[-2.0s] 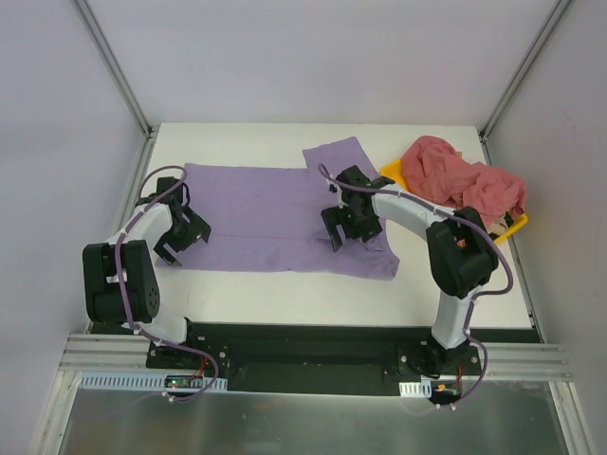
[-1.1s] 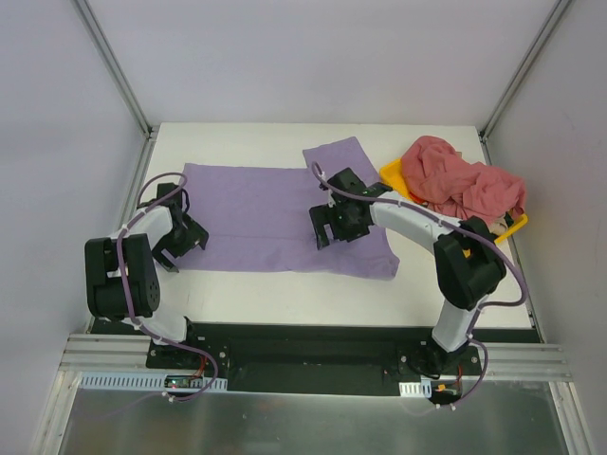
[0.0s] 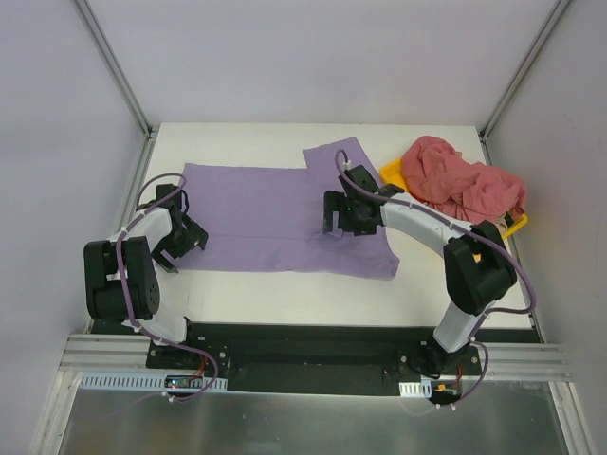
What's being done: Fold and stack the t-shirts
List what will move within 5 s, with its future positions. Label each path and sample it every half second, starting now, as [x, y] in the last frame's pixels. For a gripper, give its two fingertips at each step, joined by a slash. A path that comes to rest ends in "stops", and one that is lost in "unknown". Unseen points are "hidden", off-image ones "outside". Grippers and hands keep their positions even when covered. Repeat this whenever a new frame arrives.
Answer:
purple t-shirt: [287, 214] [287, 214] [287, 214] [287, 215] [287, 220] [295, 235] [295, 235] [296, 237] [299, 242] [297, 251] [296, 259]
robot's left gripper: [176, 269]/[200, 248] [176, 269]/[200, 248] [176, 269]/[200, 248] [175, 271]/[199, 249] [174, 289]/[197, 264] [177, 302]/[196, 273] [187, 271]/[207, 242] [200, 276]/[222, 252] [198, 283]/[219, 258] [194, 295]/[215, 268] [192, 307]/[212, 279]
robot's right gripper: [324, 230]/[354, 232] [313, 217]/[341, 223] [302, 188]/[328, 201] [323, 236]/[353, 240] [352, 278]/[383, 280] [371, 293]/[402, 298] [355, 261]/[385, 263] [351, 263]/[381, 266] [353, 276]/[383, 280] [356, 283]/[385, 287] [356, 284]/[386, 288]

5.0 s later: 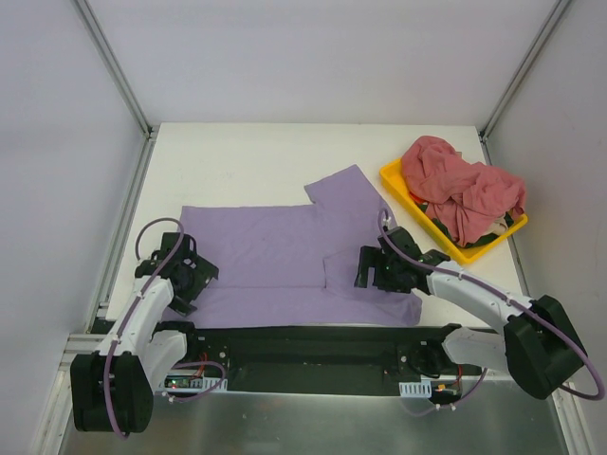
robot's left gripper: [192, 307]/[212, 279] [180, 256]/[202, 229] [169, 215]/[190, 196] [170, 214]/[190, 199] [171, 217]/[191, 203] [168, 219]/[189, 206] [169, 219]/[190, 207] [171, 220]/[192, 207] [173, 220]/[194, 206] [174, 220]/[195, 206] [177, 214]/[195, 202]
robot's right gripper: [356, 284]/[386, 288] [354, 224]/[385, 226] [342, 158]/[369, 154] [348, 167]/[371, 155] [343, 175]/[363, 158] [347, 174]/[369, 164] [342, 174]/[364, 165] [347, 170]/[372, 168] [339, 175]/[361, 174] [356, 177]/[356, 177] [366, 173]/[366, 173]

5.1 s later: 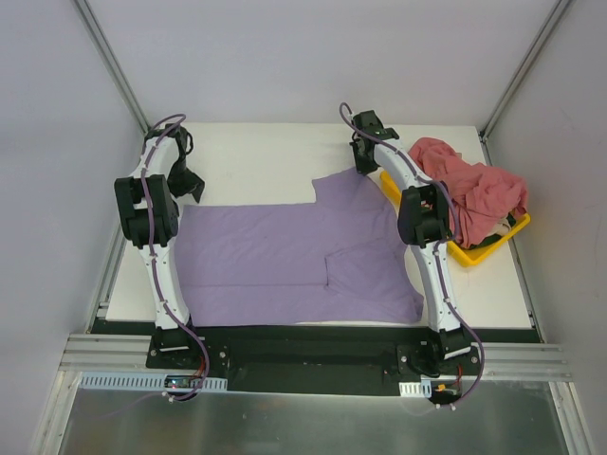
purple t-shirt: [298, 257] [298, 257] [297, 256] [295, 253] [295, 256] [291, 269] [288, 275] stops
robot's left gripper: [177, 214]/[195, 202] [183, 209]/[194, 202] [188, 209]/[188, 209] [184, 203]/[185, 203] [181, 220]/[181, 220] [180, 248]/[180, 247] [174, 245]/[174, 245] [169, 255]/[169, 254] [171, 270]/[172, 269] [157, 286]/[179, 262] [189, 257]/[214, 234]
robot's right gripper: [367, 173]/[367, 173] [366, 174]/[366, 174] [366, 174]/[366, 174] [361, 170]/[361, 170] [361, 191]/[361, 191] [374, 217]/[374, 217] [387, 231]/[387, 231] [393, 244]/[393, 244] [393, 260]/[393, 260] [383, 279]/[407, 275] [354, 258]/[383, 255]

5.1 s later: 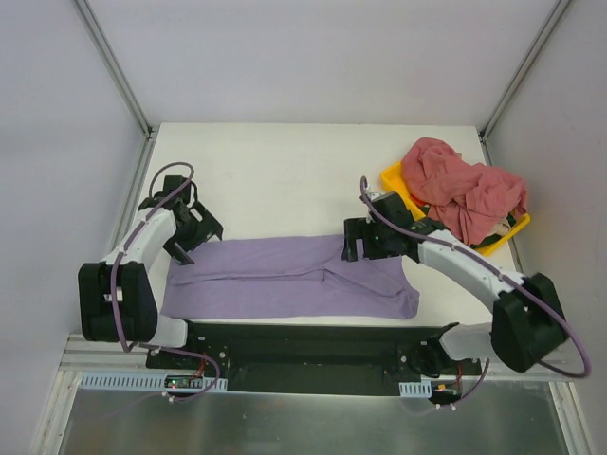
purple t-shirt: [288, 277] [288, 277] [288, 277] [288, 277] [288, 277] [288, 277] [288, 277] [288, 277] [288, 277] [283, 274] [271, 260]
robot's left gripper: [193, 260]/[219, 238] [193, 275]/[219, 255] [191, 276]/[217, 257] [191, 276]/[218, 257] [190, 276]/[217, 257] [189, 276]/[216, 256] [190, 276]/[216, 256] [189, 276]/[216, 256] [189, 276]/[216, 256] [187, 277]/[212, 256] [177, 281]/[200, 258]
robot's right gripper: [344, 257]/[372, 253] [333, 277]/[358, 270] [336, 275]/[361, 264] [330, 279]/[354, 269] [322, 305]/[343, 290] [327, 288]/[353, 272] [327, 273]/[351, 258] [309, 329]/[324, 307] [321, 303]/[346, 284] [343, 290]/[374, 290] [327, 245]/[355, 245]

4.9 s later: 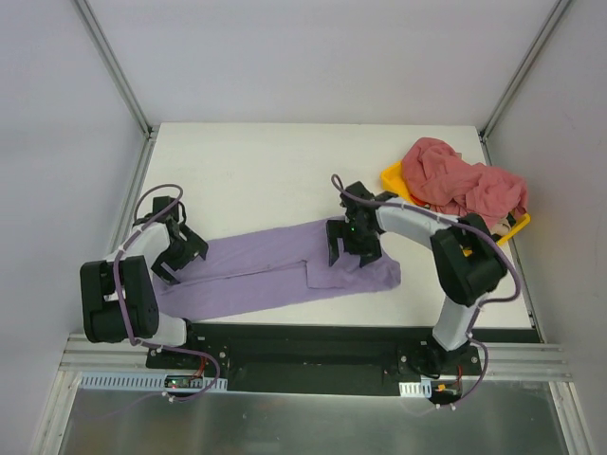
purple t-shirt: [273, 268] [264, 239] [264, 238] [268, 239] [283, 241] [286, 237] [286, 237] [286, 237] [286, 237] [285, 238] [267, 232]
robot's left gripper: [178, 280]/[202, 258] [175, 277]/[198, 251] [198, 276]/[224, 255] [214, 297]/[244, 283] [261, 303]/[294, 297] [296, 292]/[329, 290] [282, 226]/[316, 227] [294, 180]/[322, 184] [301, 196]/[327, 205] [298, 199]/[325, 203] [266, 183]/[289, 168]
robot's right gripper: [332, 264]/[361, 264] [319, 204]/[344, 202] [310, 219]/[337, 215] [290, 241]/[317, 239] [299, 216]/[324, 221] [307, 191]/[329, 199] [332, 188]/[358, 191] [375, 267]/[404, 273] [384, 279]/[412, 285] stops

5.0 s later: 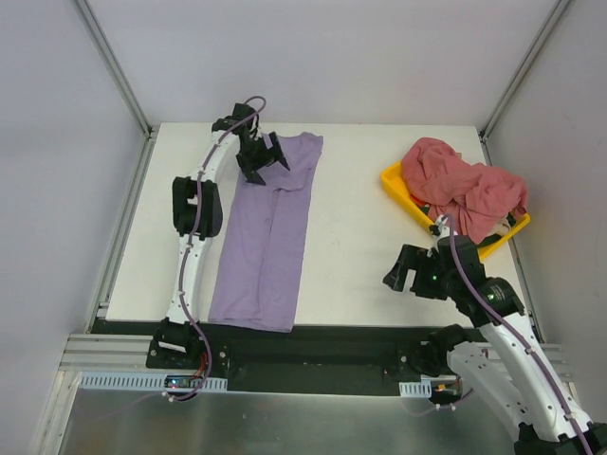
purple t-shirt: [267, 232] [269, 212] [269, 209] [269, 209] [269, 209] [270, 211] [281, 230] [285, 227] [285, 215] [285, 208] [285, 206]
robot's left gripper: [266, 183]/[289, 169] [268, 164]/[284, 143] [262, 166]/[281, 145] [206, 271]/[232, 251] [201, 291]/[221, 275] [215, 279]/[216, 278] [227, 294]/[227, 294] [232, 278]/[233, 277] [238, 237]/[238, 237] [240, 210]/[241, 210] [243, 208]/[247, 206]
robot's right gripper: [385, 280]/[415, 285] [383, 274]/[413, 280] [361, 281]/[390, 273] [290, 304]/[307, 276] [281, 309]/[289, 287] [287, 300]/[287, 298] [303, 330]/[303, 330] [310, 314]/[310, 314] [315, 258]/[315, 258] [317, 227]/[317, 227] [317, 220]/[318, 219]

